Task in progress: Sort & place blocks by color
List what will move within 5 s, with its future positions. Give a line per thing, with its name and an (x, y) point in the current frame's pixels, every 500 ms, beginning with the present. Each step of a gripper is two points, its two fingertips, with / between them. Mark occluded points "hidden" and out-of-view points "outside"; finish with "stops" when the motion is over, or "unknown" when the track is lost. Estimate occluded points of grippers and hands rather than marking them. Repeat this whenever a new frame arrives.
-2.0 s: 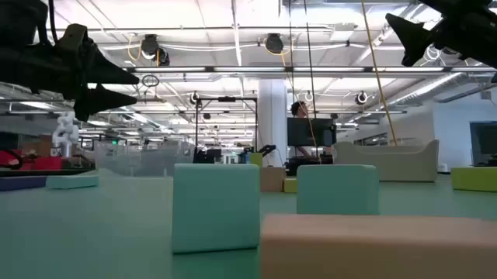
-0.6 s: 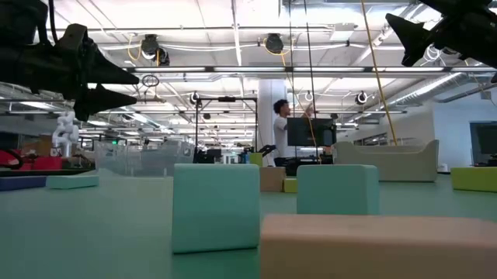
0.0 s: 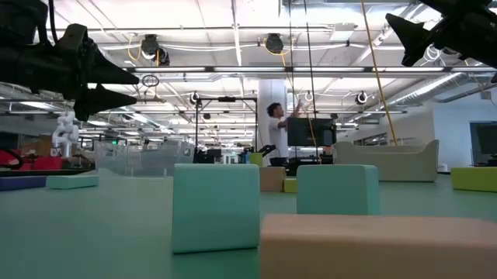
robot's left gripper: (137, 101)/(139, 82) (137, 101)/(139, 82) (137, 101)/(139, 82) (138, 98)/(140, 80) (142, 67)/(139, 40) (151, 27)/outside (181, 6)/outside (174, 90)/(190, 68) (98, 151)/(123, 149) (66, 173)/(93, 178) (70, 186)/(90, 189)

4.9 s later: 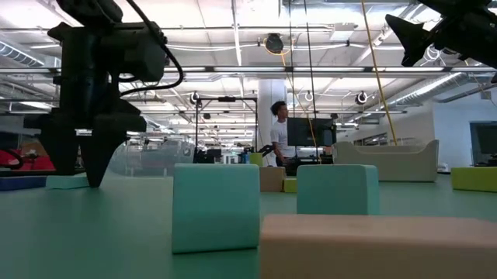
flat teal block: (72, 182) (114, 158) (204, 32) hidden hidden hidden (162, 165) hidden hidden hidden hidden
robot's left gripper: (67, 185)/(92, 189) (104, 175)/(116, 174) (227, 23)/(230, 9) outside (206, 69)/(212, 62) (161, 133)/(170, 131) (155, 140)/(179, 133) (194, 113)/(210, 93) (83, 135)/(104, 127) (7, 146)/(36, 148) outside/(34, 183)
robot's right gripper: outside/(385, 25) outside/(385, 25) (403, 0)/(385, 26) (403, 1)/(385, 24) outside/(390, 14) outside/(385, 29) (394, 7)/(382, 37) (394, 7)/(382, 37) (394, 8)/(381, 38) (387, 21)/(377, 50) (388, 19)/(377, 49)

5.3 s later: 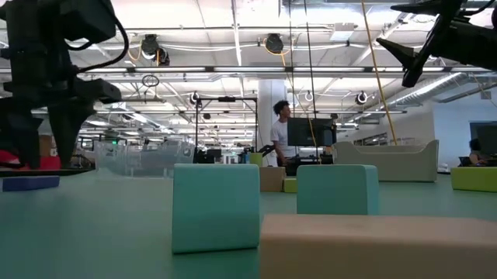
flat purple block: (31, 183) (31, 183) (31, 183) (90, 168) hidden hidden hidden hidden hidden hidden hidden
robot's left gripper: (33, 169)/(63, 165) (20, 172)/(52, 170) (23, 189)/(54, 189) (159, 141)/(169, 132) outside outside outside outside outside outside outside
robot's right gripper: (388, 18)/(377, 48) (387, 22)/(376, 52) (385, 25)/(376, 54) (385, 26)/(375, 56) (385, 26)/(375, 55) (393, 5)/(380, 36) outside/(375, 18) outside/(354, 18) (353, 0)/(345, 33) (351, 4)/(343, 36) (351, 5)/(343, 36)

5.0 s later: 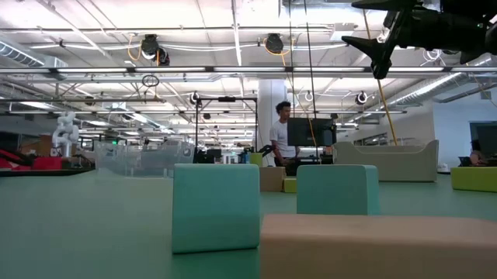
robot's left gripper: outside outside outside (246, 25)/(256, 11) (264, 75)/(274, 68) (265, 103)/(277, 100) (251, 134)/(263, 134) (249, 146)/(261, 146) (251, 149)/(262, 148) (251, 150)/(260, 151) (252, 159)/(260, 161)
robot's right gripper: (351, 5)/(343, 36) (351, 5)/(343, 36) (351, 5)/(343, 36) (351, 5)/(343, 36) (347, 8)/(342, 37) (343, 16)/(341, 43) (342, 17)/(341, 43) (330, 39)/(332, 63) stops

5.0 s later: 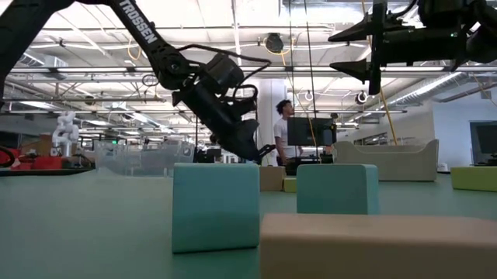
green cylinder block: hidden hidden hidden hidden hidden hidden (310, 70) (312, 65) (315, 59) stops
robot's left gripper: (252, 159)/(260, 161) (255, 152)/(262, 153) (233, 151)/(250, 143) (228, 164)/(245, 156) (235, 180)/(249, 172) (242, 177)/(252, 171) (297, 99)/(303, 90) (313, 56)/(319, 48) (316, 50)/(322, 42) stops
robot's right gripper: (328, 41)/(331, 64) (328, 40)/(331, 64) (328, 42)/(331, 65) (328, 42)/(331, 65) (328, 44)/(331, 67) (328, 48)/(332, 70) (328, 60)/(333, 78) (329, 47)/(329, 70) (321, 51)/(321, 70) (301, 52)/(302, 66) (301, 59)/(301, 67)

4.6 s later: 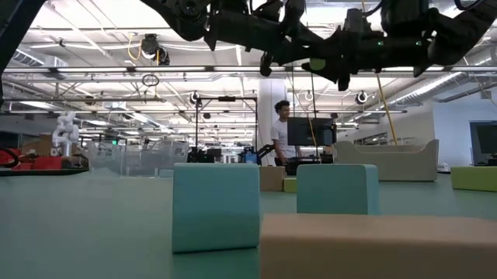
green cylinder block: (317, 58) (317, 61) (328, 55) (339, 49) (351, 84) (373, 118) hidden hidden hidden hidden hidden
robot's left gripper: (317, 50)/(323, 41) (314, 54)/(324, 40) (308, 58)/(324, 38) (305, 79)/(320, 62) (307, 74)/(321, 56) (306, 77)/(320, 60) (276, 120)/(293, 111) (266, 149)/(286, 144) (259, 177)/(279, 176) (263, 183)/(272, 183) (292, 108)/(300, 104)
robot's right gripper: (301, 57)/(302, 69) (301, 60)/(302, 68) (319, 75)/(320, 80) (327, 52)/(329, 57) (338, 91)/(341, 95) (369, 133)/(375, 135) (364, 131)/(383, 137) stops

